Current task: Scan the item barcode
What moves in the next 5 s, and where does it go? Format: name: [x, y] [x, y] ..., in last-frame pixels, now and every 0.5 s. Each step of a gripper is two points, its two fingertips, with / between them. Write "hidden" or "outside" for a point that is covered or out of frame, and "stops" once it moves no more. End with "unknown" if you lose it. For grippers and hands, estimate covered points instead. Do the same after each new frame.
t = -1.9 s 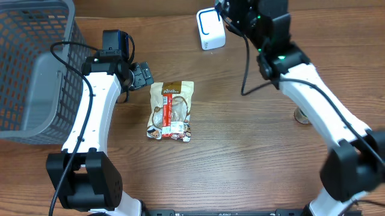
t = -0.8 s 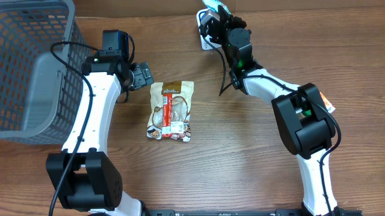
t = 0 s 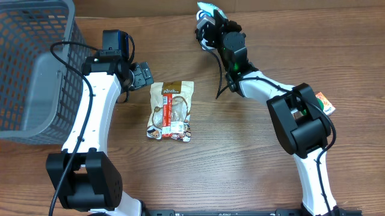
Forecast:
teal packet: [211, 12] [211, 20] [208, 28] [208, 28] [227, 49] [246, 81] [258, 114] [260, 118] [260, 118] [263, 119] [271, 120]
robot's right gripper: [215, 14]/[216, 14] [213, 22]/[214, 22] [204, 35]/[205, 35] [205, 35]/[205, 34] [227, 16]/[227, 16] [251, 88]/[251, 88] [258, 102]/[273, 97] [248, 101]/[259, 101] [232, 104]/[237, 104] [240, 112]/[246, 112] [260, 115]/[266, 115]

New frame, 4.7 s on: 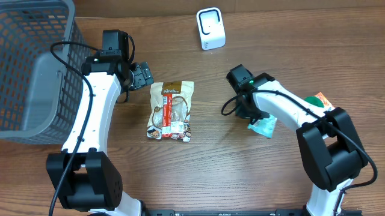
teal packet: [265, 119] [275, 120] [281, 120] [282, 119] [284, 119] [291, 118] [294, 116] stops
robot's right gripper: [250, 115]/[256, 115] [262, 119]/[269, 119] [264, 123]/[272, 122] [262, 123]/[267, 123] [266, 123]/[266, 123] [277, 124]/[277, 124] [278, 122]/[278, 122] [197, 102]/[204, 103] [165, 124]/[177, 123] [159, 119]/[170, 118] [161, 126]/[172, 125]

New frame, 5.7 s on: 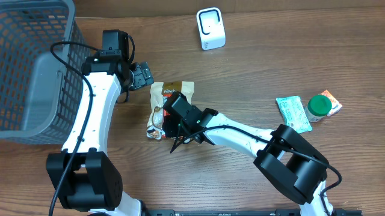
red stick sachet: [167, 115] [171, 116] [197, 116] [200, 95] [203, 74] [205, 50] [214, 27] [224, 13] [228, 24] stops
robot's right gripper: [163, 128]/[169, 127] [173, 124]/[173, 124] [204, 129]/[204, 128] [212, 136]/[212, 136] [221, 106]/[221, 106] [223, 67]/[223, 67] [237, 29]/[237, 29] [231, 24]/[231, 24] [237, 35]/[237, 35] [238, 33]/[238, 33] [238, 37]/[238, 37]

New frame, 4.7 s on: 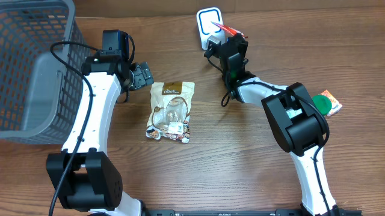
red stick sachet: [229, 29] [229, 23] [229, 36] [229, 50] [255, 72] [282, 95] [297, 109] stops
robot's left gripper: [118, 90]/[146, 79] [118, 90]/[146, 79] [118, 90]/[146, 79] [118, 90]/[146, 79] [118, 90]/[146, 79] [118, 90]/[146, 79] [118, 90]/[146, 79] [118, 90]/[146, 79] [118, 90]/[146, 79] [118, 90]/[146, 79] [132, 87]/[144, 82]
robot's right gripper: [238, 37]/[238, 37] [237, 32]/[237, 32] [219, 47]/[219, 47] [244, 80]/[244, 80] [272, 109]/[272, 109] [294, 116]/[294, 116] [294, 119]/[303, 119] [261, 103]/[272, 106] [197, 108]/[210, 107] [185, 118]/[202, 114] [196, 115]/[213, 111]

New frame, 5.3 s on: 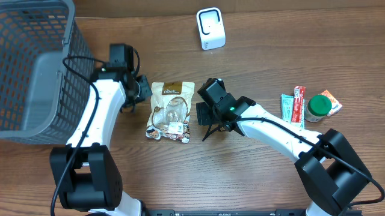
beige and brown snack pouch: [170, 112] [170, 112] [177, 115] [186, 124] [188, 127] [189, 127] [192, 127] [198, 127] [197, 128] [197, 129] [192, 130]
robot's left gripper: [141, 96]/[142, 96] [156, 108]/[156, 108] [177, 110]/[177, 110] [188, 122]/[188, 122] [189, 111]/[190, 111] [143, 125]/[167, 119] [158, 134]/[174, 129] [169, 128]/[178, 125] [171, 129]/[180, 125] [173, 129]/[183, 125] [170, 128]/[186, 122]
robot's right gripper: [199, 113]/[216, 110] [199, 113]/[216, 110] [206, 110]/[223, 109] [224, 104]/[242, 107] [236, 104]/[255, 108] [226, 106]/[246, 109] [223, 105]/[247, 108] [220, 111]/[244, 114] [211, 119]/[231, 122] [196, 132]/[213, 133] [196, 133]/[203, 133]

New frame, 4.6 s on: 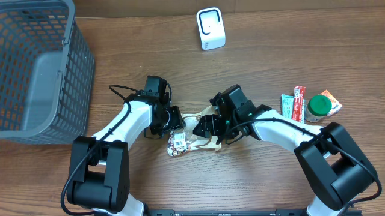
beige and brown snack pouch: [197, 130] [193, 129] [196, 127] [212, 120] [224, 111] [225, 112] [224, 93] [218, 61] [209, 28] [202, 2] hidden
robot's left gripper: [173, 129]/[183, 125] [170, 127]/[186, 121] [155, 114]/[175, 105] [118, 103]/[145, 95] [111, 98]/[139, 95] stops
robot's right gripper: [194, 133]/[209, 134] [197, 133]/[202, 133] [201, 132]/[206, 132] [223, 121]/[226, 121] [236, 117]/[239, 116] [237, 117]/[239, 116] [237, 112]/[239, 111] [244, 43]/[248, 37] outside [212, 8]/[217, 2] [215, 8]/[219, 3]

